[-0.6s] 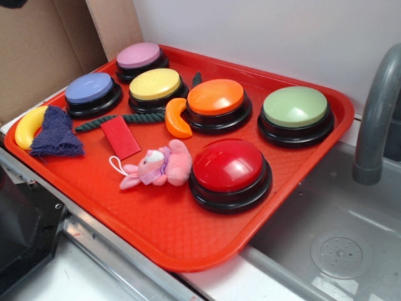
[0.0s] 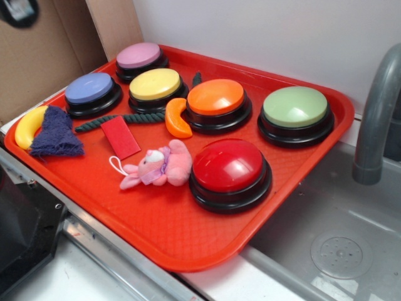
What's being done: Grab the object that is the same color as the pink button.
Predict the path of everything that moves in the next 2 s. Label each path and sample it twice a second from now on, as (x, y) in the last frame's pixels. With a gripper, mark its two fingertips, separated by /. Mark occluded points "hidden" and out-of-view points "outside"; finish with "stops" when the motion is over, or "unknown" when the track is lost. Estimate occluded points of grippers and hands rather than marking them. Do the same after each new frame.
robot's right gripper: (11, 9)/(36, 22) (98, 71)/(101, 99) (152, 119)/(146, 157) (171, 150)/(164, 189) (174, 162)/(172, 192)

